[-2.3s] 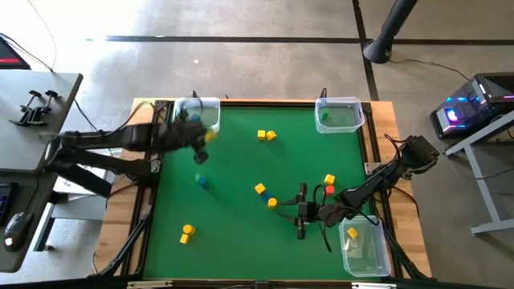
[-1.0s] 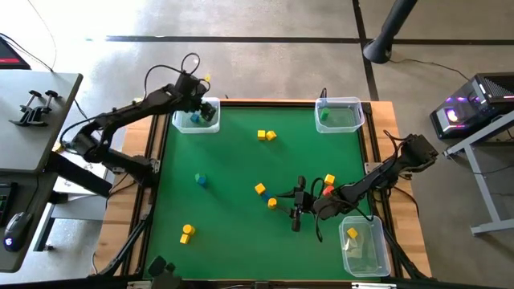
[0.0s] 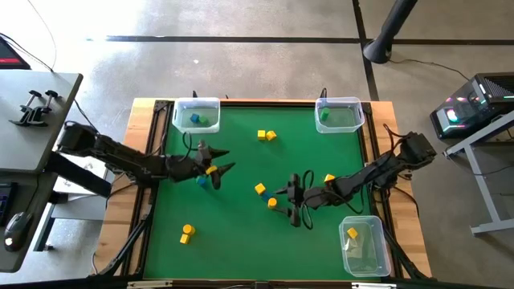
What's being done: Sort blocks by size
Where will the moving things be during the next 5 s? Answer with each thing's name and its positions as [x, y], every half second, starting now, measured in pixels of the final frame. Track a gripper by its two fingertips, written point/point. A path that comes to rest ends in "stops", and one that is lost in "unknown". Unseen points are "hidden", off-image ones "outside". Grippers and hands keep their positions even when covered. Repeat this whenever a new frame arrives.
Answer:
yellow cylinder: [272, 203] [272, 203] [272, 203] [293, 162] hidden hidden hidden hidden hidden [334, 119] [334, 119]
robot's right gripper: [273, 209]/[274, 194] [269, 209]/[269, 197] [269, 206]/[269, 199] [290, 160]/[293, 154] [331, 105]/[337, 103] [331, 106]/[337, 106] [334, 113]/[339, 112] [331, 113]/[337, 112] [328, 109]/[338, 108] [323, 114]/[332, 110] [306, 150]/[313, 142]

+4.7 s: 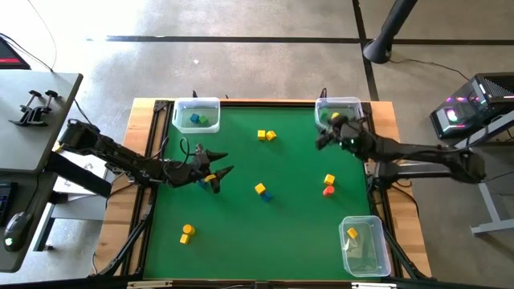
robot's left gripper: [229, 155]/[234, 167] [230, 157]/[235, 169] [230, 156]/[235, 168] [233, 150]/[238, 163] [236, 139]/[242, 151] [252, 130]/[255, 141] [263, 129]/[265, 140] [261, 131]/[264, 142] [261, 126]/[264, 137] [257, 128]/[259, 138] [258, 129]/[260, 139]
robot's right gripper: [314, 126]/[322, 120] [305, 160]/[311, 151] [295, 178]/[300, 168] [293, 180]/[298, 170] stops

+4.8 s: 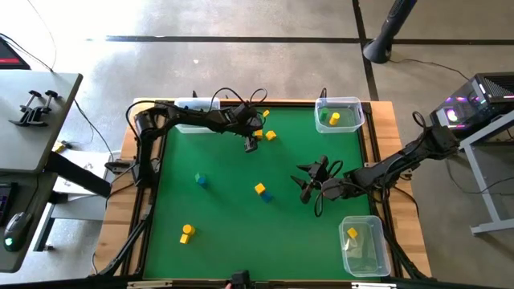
yellow cube: [258, 132] [261, 136] hidden hidden hidden hidden [198, 128] hidden [198, 129] stops
robot's left gripper: [258, 129]/[260, 139] [260, 135]/[261, 140] [247, 115]/[247, 119] [205, 109]/[208, 112] [195, 123]/[198, 125] [196, 121]/[202, 126] [207, 109]/[214, 115] [240, 130]/[244, 141] [248, 160]/[253, 172] stops
robot's right gripper: [291, 177]/[296, 167] [291, 177]/[296, 167] [291, 177]/[296, 167] [291, 177]/[296, 168] [291, 176]/[296, 167] [291, 176]/[296, 167] [291, 176]/[296, 167] [281, 191]/[285, 181] [266, 201]/[266, 190] stops

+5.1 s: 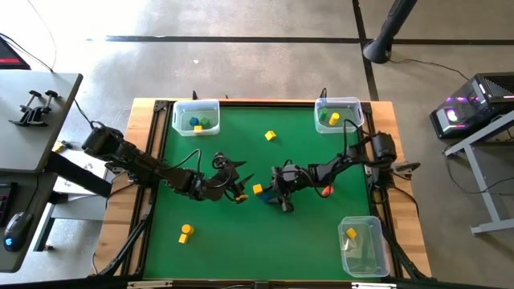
blue block: [265, 197] [261, 197] [261, 197] [261, 197] [260, 197] [259, 195] hidden hidden [272, 201] [275, 204] [275, 205]
robot's right gripper: [267, 203]/[264, 193] [267, 201]/[265, 196] [269, 200]/[269, 197] [262, 200]/[263, 191] [258, 199]/[262, 191] [259, 196]/[260, 194] [265, 197]/[265, 197] [268, 202]/[268, 200] [273, 210]/[266, 201] [275, 212]/[269, 205] [276, 208]/[273, 202]

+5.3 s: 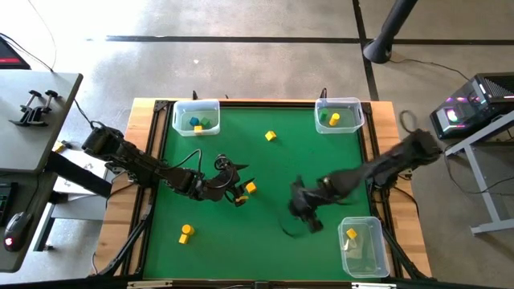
robot's left gripper: [249, 166]/[254, 178] [249, 166]/[254, 178] [249, 166]/[254, 178] [250, 166]/[256, 178] [261, 171]/[265, 184] [261, 177]/[264, 190] [241, 169]/[246, 181] [213, 173]/[219, 185] [212, 172]/[218, 184] stops
robot's right gripper: [296, 220]/[293, 213] [343, 243]/[344, 236] [348, 242]/[353, 230] [345, 241]/[351, 229] [326, 232]/[327, 216] [320, 196]/[323, 183] [333, 169]/[329, 156] [324, 170]/[321, 157] [342, 181]/[334, 171] [334, 185]/[326, 176] [330, 181]/[326, 175]

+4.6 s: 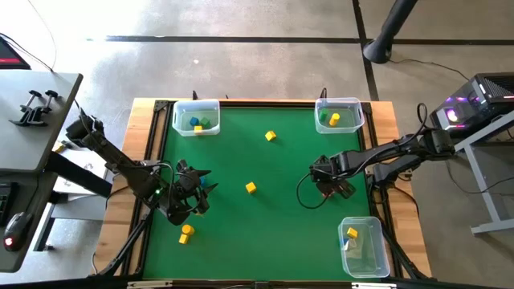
yellow cube: hidden hidden [287, 169] [273, 183] [265, 192] [266, 192] [265, 189] [265, 188] [264, 191] [245, 158] hidden
robot's left gripper: [212, 172]/[218, 183] [211, 167]/[218, 178] [239, 177]/[243, 189] [269, 198]/[268, 206] [267, 184]/[268, 190] [267, 187]/[269, 191] [267, 186]/[268, 193] [270, 186]/[271, 192] [269, 192]/[270, 197] [249, 156]/[251, 161] [197, 117]/[201, 120]
robot's right gripper: [333, 186]/[326, 176] [329, 175]/[326, 169] [285, 176]/[284, 169] [267, 198]/[264, 191] [265, 198]/[262, 190] [265, 197]/[262, 187] [264, 192]/[262, 185] [265, 195]/[263, 188] [268, 198]/[266, 189] [272, 198]/[272, 189] [273, 200]/[274, 190]

